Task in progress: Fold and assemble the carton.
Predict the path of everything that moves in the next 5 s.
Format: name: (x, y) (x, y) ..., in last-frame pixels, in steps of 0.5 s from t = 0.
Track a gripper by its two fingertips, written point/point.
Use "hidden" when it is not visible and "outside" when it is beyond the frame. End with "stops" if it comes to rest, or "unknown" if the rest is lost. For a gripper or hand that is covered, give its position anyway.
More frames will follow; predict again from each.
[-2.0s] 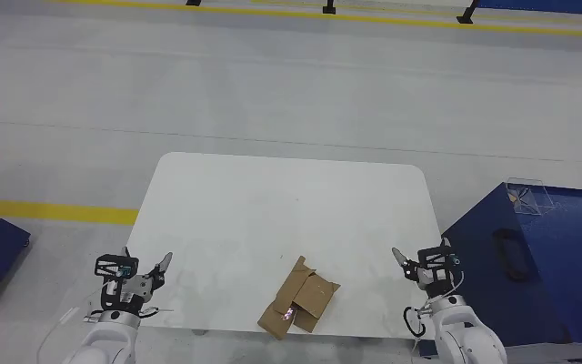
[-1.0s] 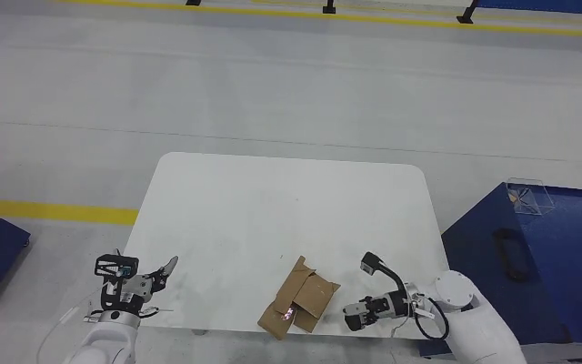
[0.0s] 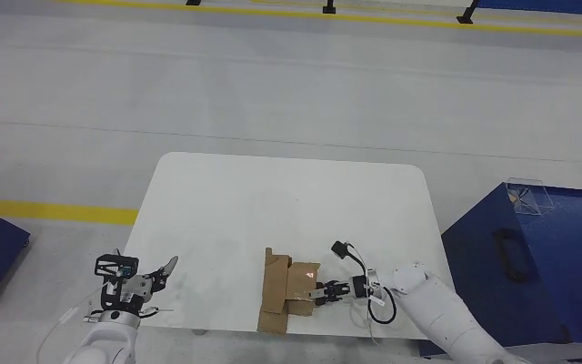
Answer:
brown cardboard carton: (286, 289) (289, 250) (316, 220) (316, 225) (353, 242) (338, 178) (358, 165) (388, 165) (395, 177) (316, 208) (325, 201)
robot's right gripper: (308, 295)/(309, 295) (306, 261)/(306, 261) (346, 248)/(346, 247) (349, 251)/(348, 251) (395, 235)/(395, 236) (350, 194)/(351, 194) (351, 189)/(352, 190) (351, 190)/(352, 190) (411, 211)/(411, 211) (335, 245)/(334, 245) (340, 241)/(339, 240)

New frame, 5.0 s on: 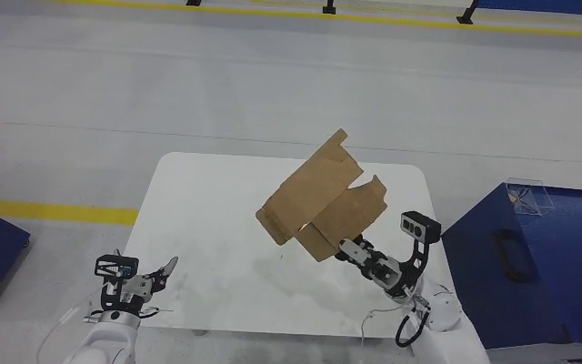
brown cardboard carton: (325, 201) (375, 185) (324, 235) (373, 230) (324, 240) (296, 255) (315, 239) (347, 215) (354, 216) (320, 248) (290, 268)
robot's left gripper: (120, 251)/(179, 259) (120, 251)/(179, 259) (120, 251)/(179, 259) (120, 251)/(179, 259) (120, 251)/(179, 259) (120, 251)/(179, 259) (120, 251)/(179, 259) (120, 251)/(179, 259) (120, 251)/(179, 259) (120, 251)/(179, 259) (132, 248)/(188, 258)
robot's right gripper: (340, 241)/(339, 240) (398, 209)/(399, 208) (362, 256)/(363, 256) (381, 254)/(382, 253) (323, 285)/(323, 284) (311, 294)/(310, 294) (379, 293)/(378, 293) (378, 242)/(378, 242) (404, 250)/(403, 251) (332, 282)/(332, 282) (311, 286)/(311, 286)

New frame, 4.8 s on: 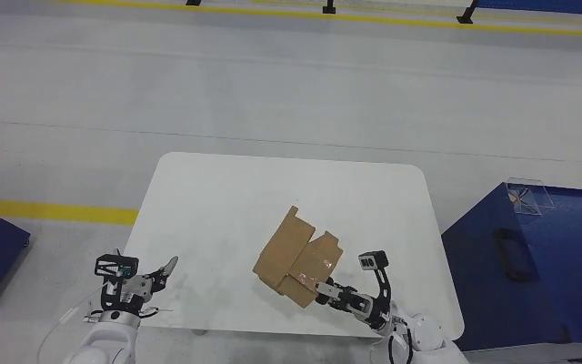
brown cardboard carton: (296, 260) (280, 280) (271, 295) (259, 310) (260, 289) (290, 256) (298, 252) (304, 258) (313, 269) (302, 284) (300, 291)
robot's left gripper: (120, 251)/(179, 259) (189, 252)/(210, 246) (235, 290)/(242, 278) (249, 306)/(249, 303) (248, 302)/(248, 301) (274, 245)/(274, 245) (286, 253)/(285, 253) (277, 245)/(253, 237) (232, 232)/(183, 222) (270, 265)/(225, 254) (284, 281)/(252, 264)
robot's right gripper: (315, 285)/(315, 285) (301, 306)/(301, 306) (289, 329)/(289, 329) (286, 334)/(286, 334) (307, 329)/(286, 323) (347, 294)/(337, 257) (309, 290)/(308, 265) (312, 272)/(312, 272) (313, 284)/(313, 284) (311, 310)/(311, 309) (315, 315)/(315, 315)

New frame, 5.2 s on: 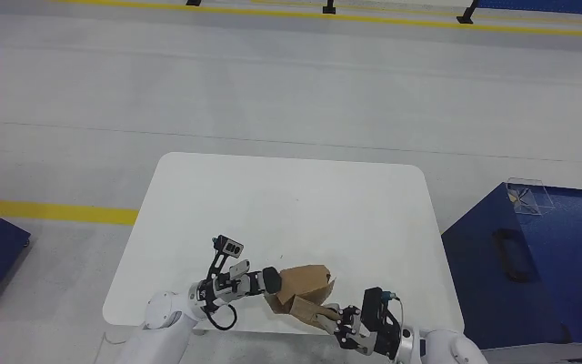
brown cardboard carton: (302, 292) (304, 287) (297, 303) (294, 310) (292, 312) (290, 314) (290, 313) (289, 298) (280, 260) (280, 271) (277, 270)
robot's left gripper: (281, 276)/(246, 263) (255, 261)/(242, 274) (243, 287)/(268, 307) (249, 295)/(279, 310) (249, 289)/(277, 304) (257, 299)/(285, 312) (273, 301)/(289, 308) (282, 285)/(282, 285) (284, 273)/(284, 273) (296, 287)/(296, 287) (295, 286)/(295, 285)
robot's right gripper: (315, 315)/(315, 314) (319, 302)/(320, 301) (314, 316)/(314, 316) (307, 322)/(307, 322) (304, 326)/(304, 325) (302, 325)/(302, 324) (303, 322)/(303, 321) (315, 330)/(313, 296) (371, 272)/(371, 244) (352, 251)/(376, 234) (318, 279)/(350, 253)

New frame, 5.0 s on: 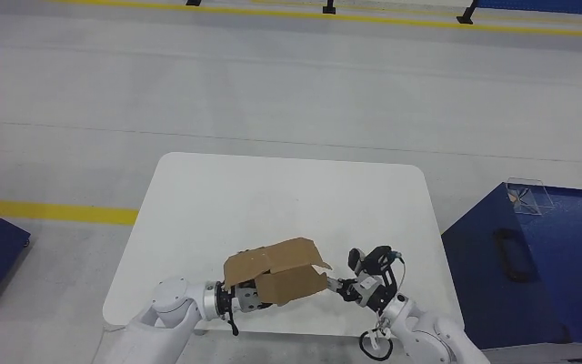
brown cardboard carton: (277, 270) (277, 269) (276, 265) (282, 281) (289, 298) (288, 298) (288, 301) (288, 299) (280, 280) stops
robot's left gripper: (295, 286)/(295, 285) (296, 284)/(296, 283) (294, 280)/(294, 280) (295, 286)/(295, 286) (302, 305)/(302, 305) (303, 308)/(303, 308) (301, 304)/(301, 304) (304, 303)/(304, 303) (298, 288)/(298, 288) (297, 284)/(297, 283) (296, 284)/(296, 284)
robot's right gripper: (318, 279)/(350, 253) (315, 278)/(346, 252) (310, 287)/(343, 256) (327, 271)/(360, 245) (318, 274)/(353, 247) (314, 270)/(349, 243) (332, 267)/(363, 238) (308, 279)/(342, 250) (329, 265)/(360, 238) (314, 271)/(350, 245) (318, 253)/(361, 229)

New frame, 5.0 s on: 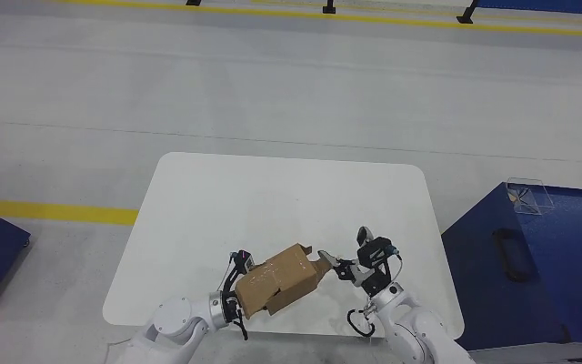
brown cardboard carton: (280, 280) (281, 288) (276, 287) (274, 287) (276, 291) (279, 296) stops
robot's left gripper: (296, 284)/(296, 284) (298, 290)/(298, 290) (296, 290)/(295, 290) (293, 290)/(293, 290) (295, 293)/(295, 293) (301, 299)/(301, 299) stops
robot's right gripper: (318, 253)/(361, 229) (306, 249)/(352, 222) (292, 266)/(338, 235) (310, 250)/(358, 227) (306, 274)/(338, 255) (312, 271)/(337, 252) (309, 276)/(336, 252) (310, 280)/(339, 255) (304, 282)/(334, 257) (308, 279)/(337, 256) (310, 279)/(339, 258)

